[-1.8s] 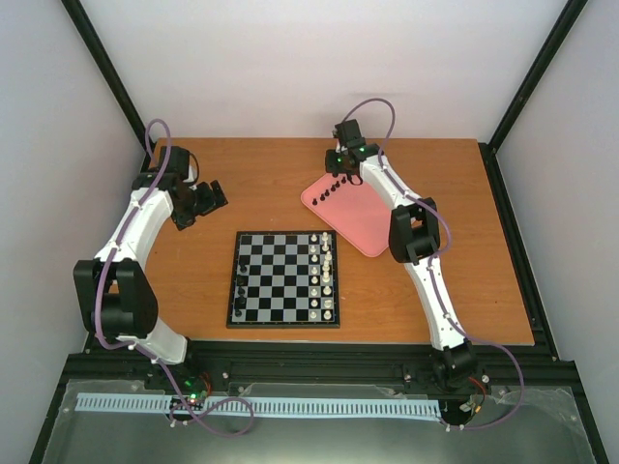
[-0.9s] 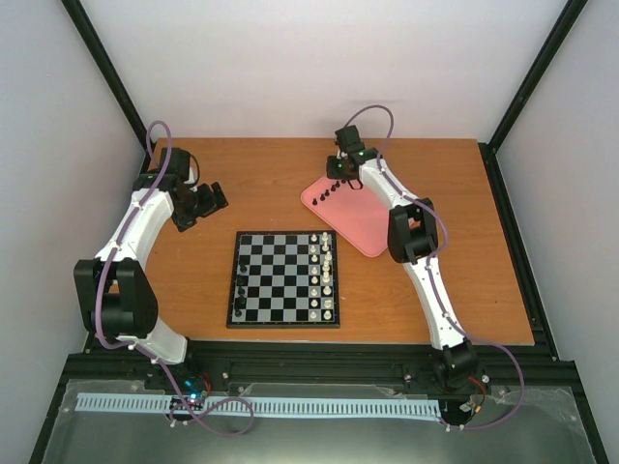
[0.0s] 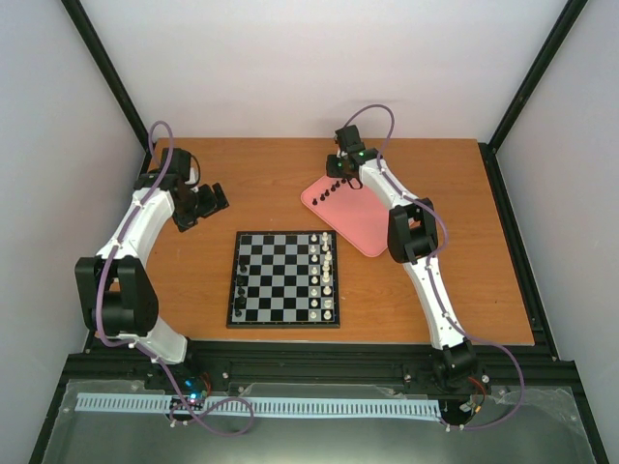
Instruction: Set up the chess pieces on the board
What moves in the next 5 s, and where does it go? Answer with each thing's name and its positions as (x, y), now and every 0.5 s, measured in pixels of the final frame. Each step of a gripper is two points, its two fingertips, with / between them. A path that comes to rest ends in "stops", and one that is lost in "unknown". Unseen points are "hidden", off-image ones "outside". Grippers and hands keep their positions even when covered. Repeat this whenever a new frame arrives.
robot's right gripper: (334, 170)/(336, 170) (336, 170)/(336, 170) (335, 145)/(335, 145) (276, 193)/(276, 193) (251, 226)/(251, 226) (244, 247)/(244, 247) (242, 253)/(242, 253) stops

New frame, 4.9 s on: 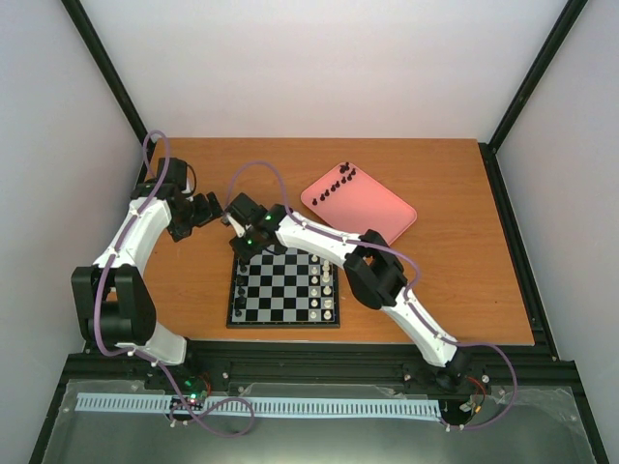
robot's right gripper: (241, 251)/(241, 251) (241, 251)/(241, 251) (243, 252)/(243, 252) (242, 255)/(246, 252) (243, 256)/(248, 252) (238, 253)/(245, 248) (235, 241)/(247, 233) (285, 169)/(298, 166) (332, 161)/(341, 161) (335, 165)/(343, 165) (341, 164)/(348, 164)

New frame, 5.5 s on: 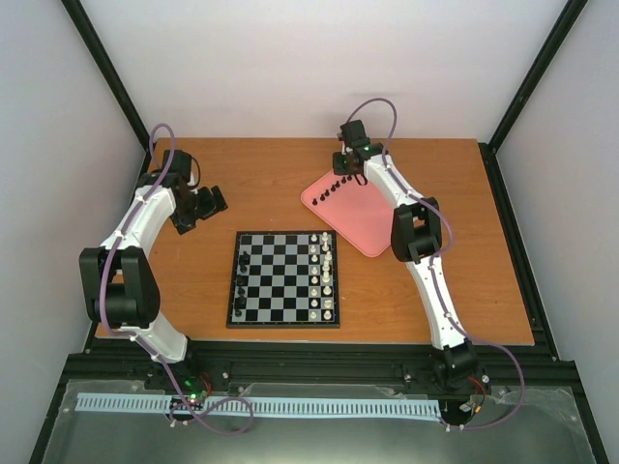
robot's right gripper: (340, 167)/(346, 166) (341, 168)/(345, 168) (342, 169)/(342, 169) (343, 163)/(343, 163) (338, 148)/(346, 148) (337, 167)/(343, 167) stops

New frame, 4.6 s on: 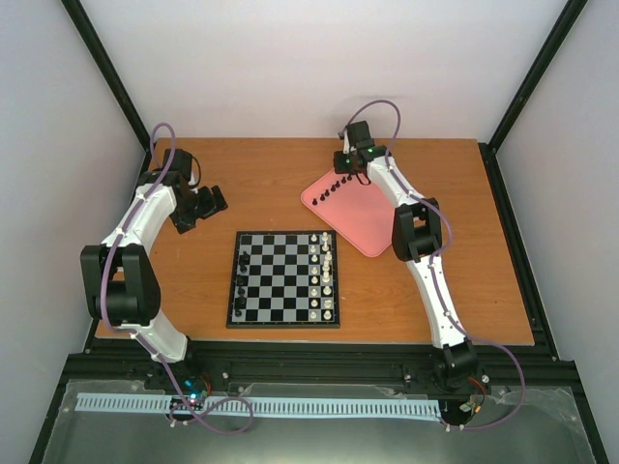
robot's right gripper: (340, 165)/(340, 165) (341, 166)/(341, 166) (342, 153)/(342, 153) (302, 163)/(302, 163) (274, 211)/(274, 211) (253, 218)/(253, 218) (239, 230)/(239, 230) (236, 236)/(236, 236) (238, 240)/(238, 240) stops

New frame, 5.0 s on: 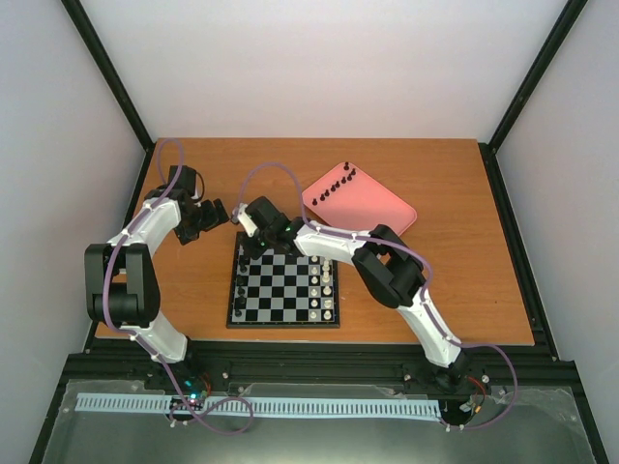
robot's right gripper: (242, 241)/(242, 241) (243, 244)/(247, 240) (232, 228)/(238, 222) (271, 186)/(282, 180) (321, 159)/(333, 157) (345, 161)/(356, 161) (342, 166)/(351, 166) (343, 162)/(352, 162) (344, 164)/(350, 164) (347, 162)/(348, 162) (345, 158)/(345, 158)

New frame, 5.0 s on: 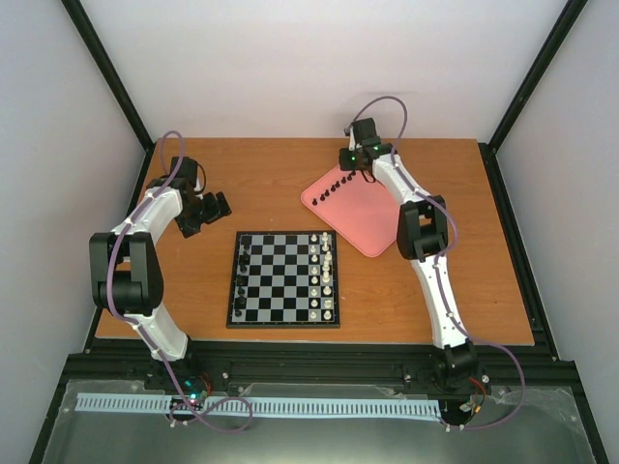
black chess knight: (246, 246) (246, 246) (246, 246) (246, 247) (251, 250) (256, 253) stops
robot's right gripper: (345, 161)/(346, 161) (301, 151)/(301, 151) (252, 205)/(252, 205) (245, 229)/(245, 229) (244, 235)/(244, 235) (240, 228)/(240, 228) (243, 232)/(243, 232) (244, 232)/(244, 232) (245, 238)/(252, 234) stops

